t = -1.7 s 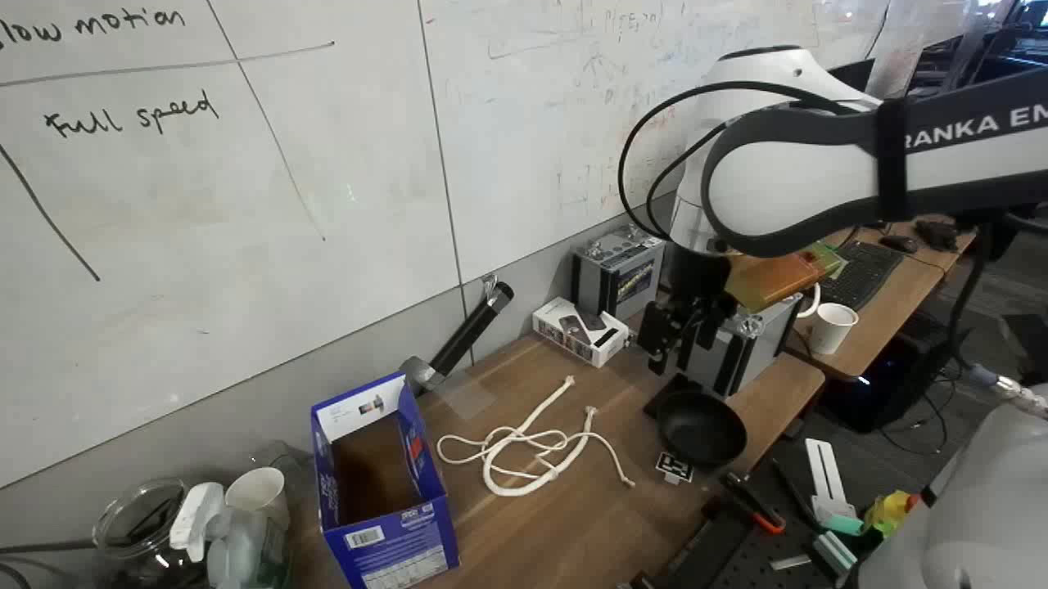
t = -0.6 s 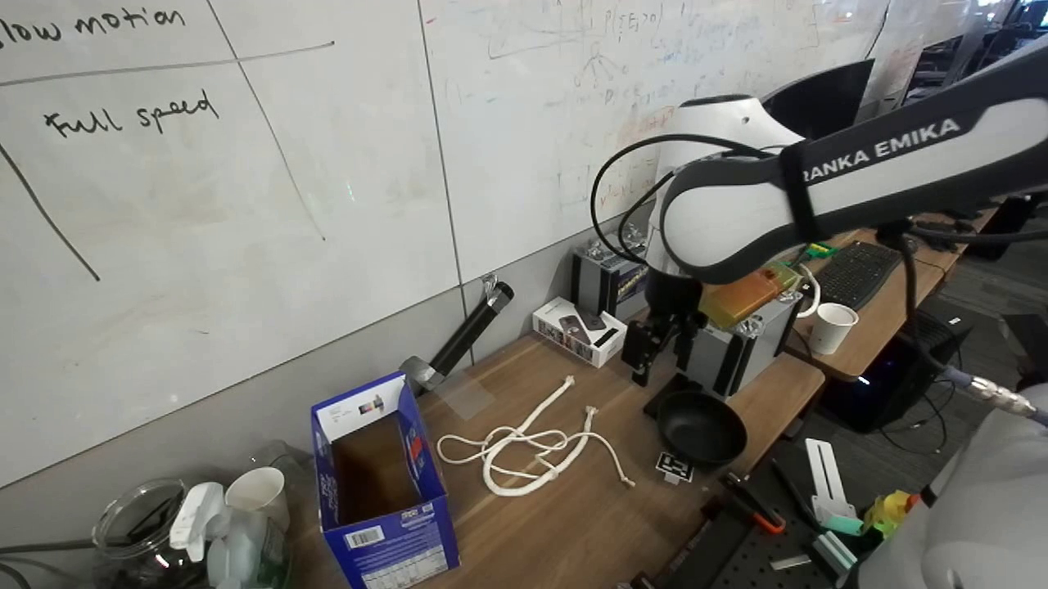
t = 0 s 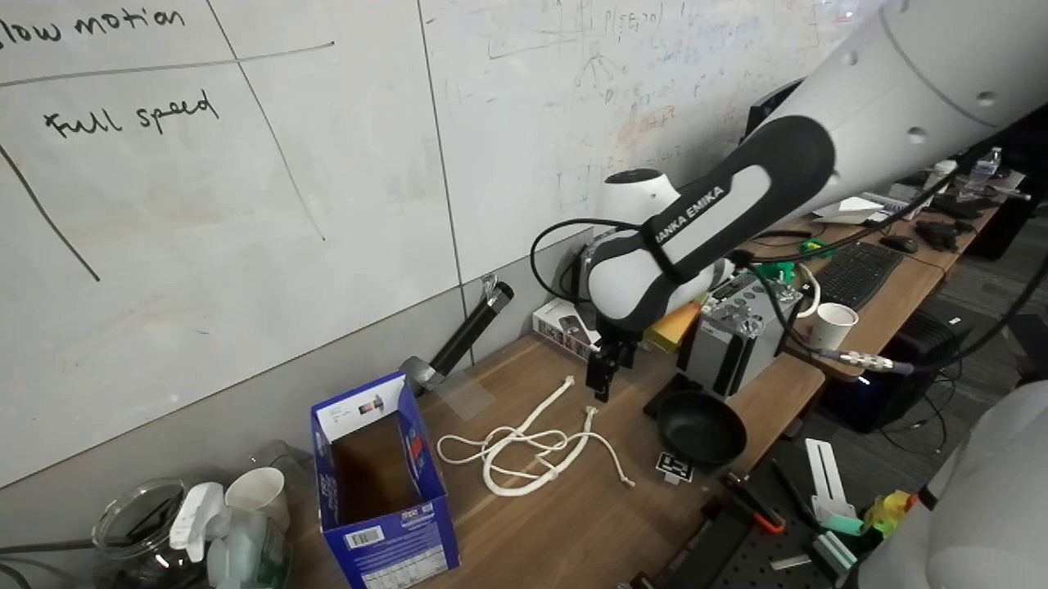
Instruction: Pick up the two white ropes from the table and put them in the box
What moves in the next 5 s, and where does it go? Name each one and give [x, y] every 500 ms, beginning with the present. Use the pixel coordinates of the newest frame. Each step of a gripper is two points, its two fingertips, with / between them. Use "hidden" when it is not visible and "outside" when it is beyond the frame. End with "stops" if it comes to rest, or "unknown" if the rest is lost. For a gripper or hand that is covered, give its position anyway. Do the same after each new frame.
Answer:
gripper: [625, 366]/[603, 397] [585, 374]/[569, 405] [565, 385]/[550, 416] [551, 408]/[537, 441] [548, 424]/[533, 456] [548, 423]/[532, 454] [548, 425]/[532, 456] [547, 426]/[531, 457] [546, 426]/[531, 456] [538, 433]/[531, 445] [536, 438]/[535, 440]

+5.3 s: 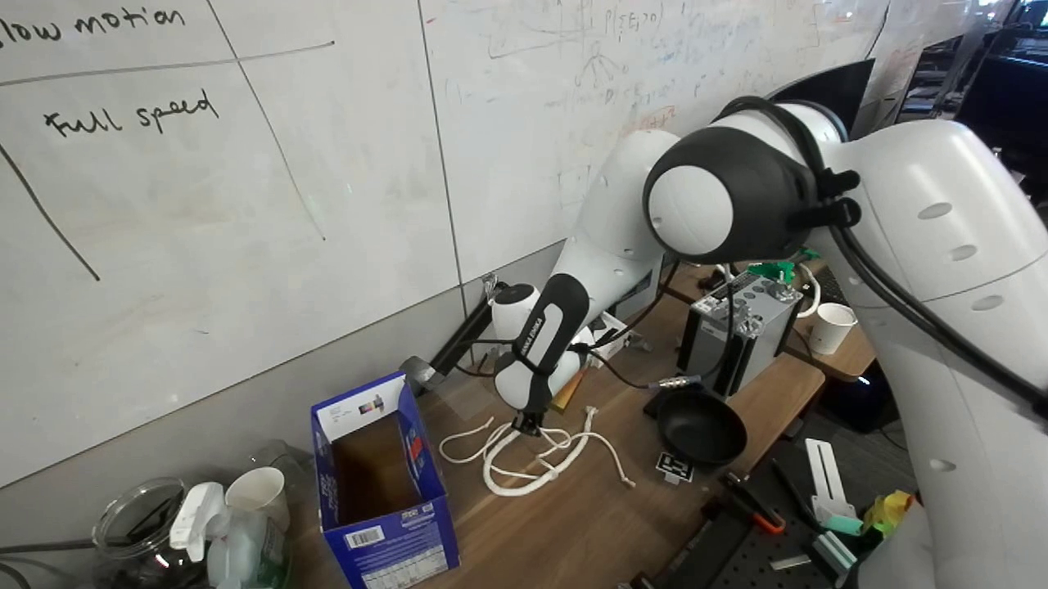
thin white rope: [534, 442] [535, 426] [514, 393] [491, 350] [424, 347] [403, 371] [390, 402] [384, 434] [389, 450] [403, 451] [418, 452]
gripper: [538, 432]/[537, 435] [526, 378]/[524, 380] [517, 306]/[514, 308] [475, 235]/[472, 238] [401, 223]/[397, 226] [349, 283]/[346, 286] [314, 352]/[310, 356] [310, 424]/[308, 427] [329, 461]/[326, 464] [339, 467]/[336, 469] [346, 457]/[332, 473]

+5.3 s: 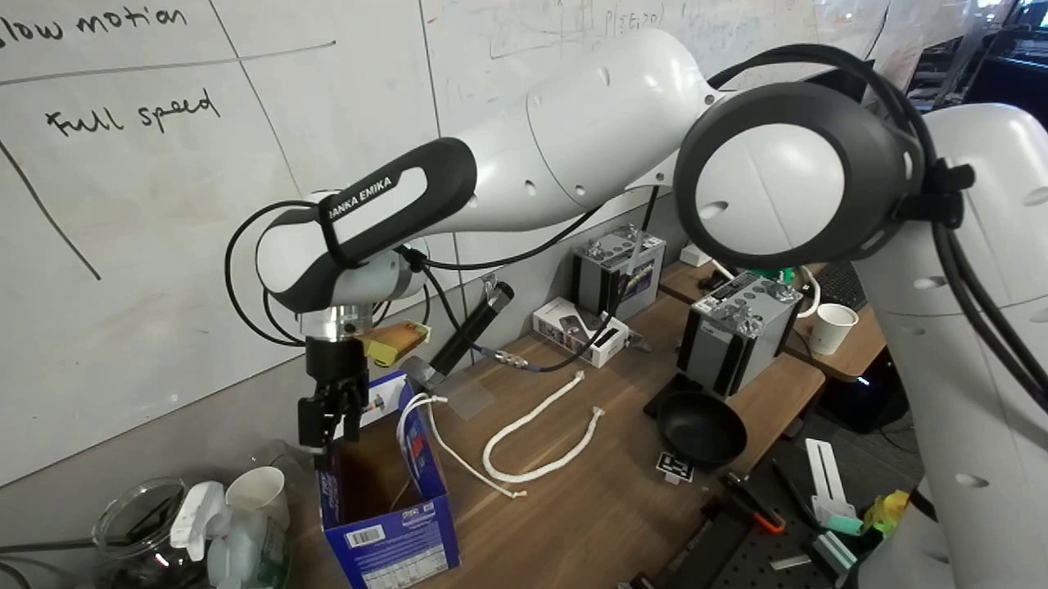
gripper: [353, 440]/[328, 466] [396, 387]/[365, 414] [459, 388]/[426, 419] [505, 418]/[472, 453] [528, 425]/[499, 461] [530, 435]/[505, 471] [513, 449]/[490, 487] [507, 460]/[487, 499] stops

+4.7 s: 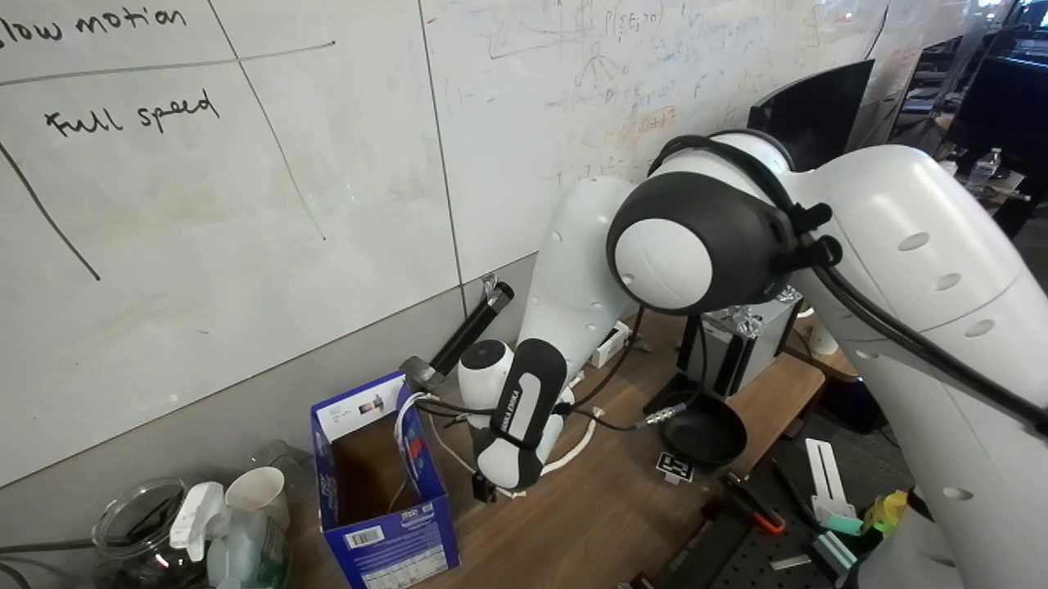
thin white rope: [427, 453] [427, 453] [426, 452] [424, 449] [423, 445] [421, 434] [418, 421] [409, 412] [397, 404] [386, 397] [380, 394]
thick white rope: [540, 437] [540, 437] [540, 437] [540, 437] [538, 436] [515, 420] [486, 400] [455, 374] [424, 346] [394, 320] [377, 317]
gripper: [512, 461]/[492, 498] [512, 460]/[492, 496] [509, 464]/[493, 493] [500, 472]/[496, 480] [499, 471]/[497, 475] [489, 438]/[487, 443] [474, 373]/[471, 377] [441, 319]/[437, 324] [396, 278]/[391, 283] [372, 258]/[367, 264] [339, 241]/[333, 247]

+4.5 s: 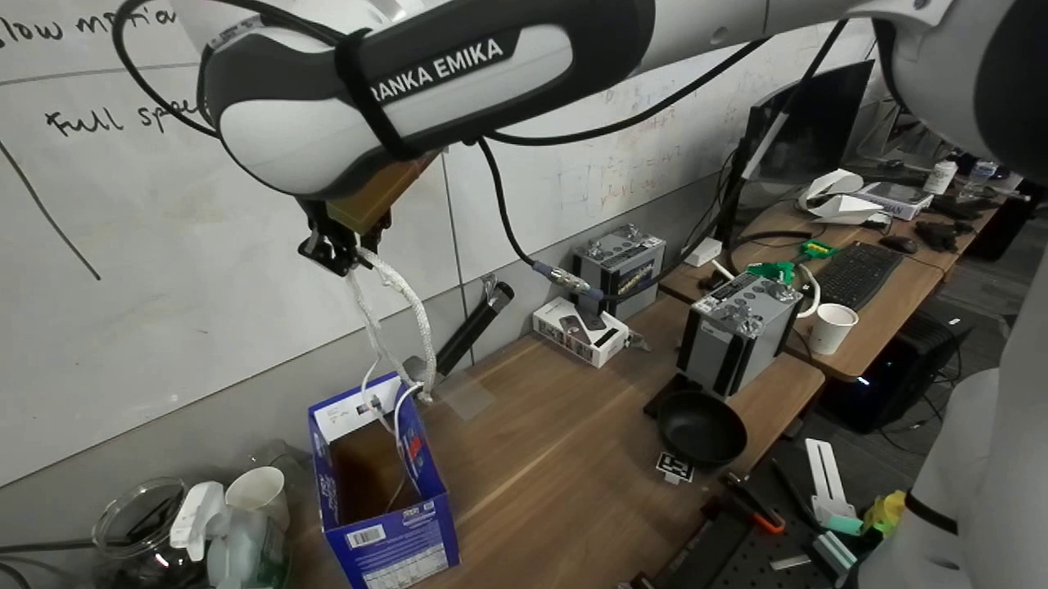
thin white rope: [387, 398] [380, 395] [374, 391] [372, 406] [373, 419] [379, 446] [396, 456] stops
thick white rope: [395, 321] [379, 318] [362, 315] [357, 337] [362, 357] [387, 424] [388, 494] stops
gripper: [373, 260]/[369, 265] [340, 242]/[335, 247] [335, 240]/[330, 245] [338, 271]/[333, 277] [344, 294]/[339, 299] [352, 300]/[332, 316] [367, 292]/[321, 329] [395, 305]/[350, 344] [427, 335]/[385, 370] [464, 358]/[427, 391] [477, 367]/[441, 397]

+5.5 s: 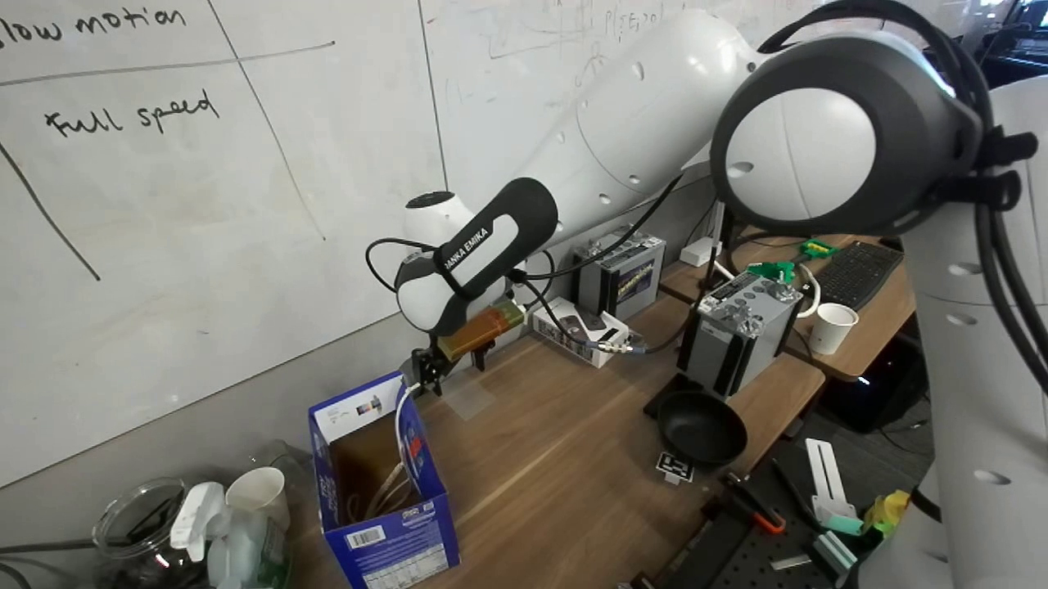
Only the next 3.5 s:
thin white rope: [396, 456] [396, 456] [393, 469] [390, 482] stops
gripper: [480, 368]/[441, 391] [476, 370]/[436, 390] [468, 369]/[427, 387] [455, 373]/[413, 389] [493, 364]/[456, 389] [543, 335]/[507, 367] [603, 311]/[566, 350] [659, 297]/[617, 336]

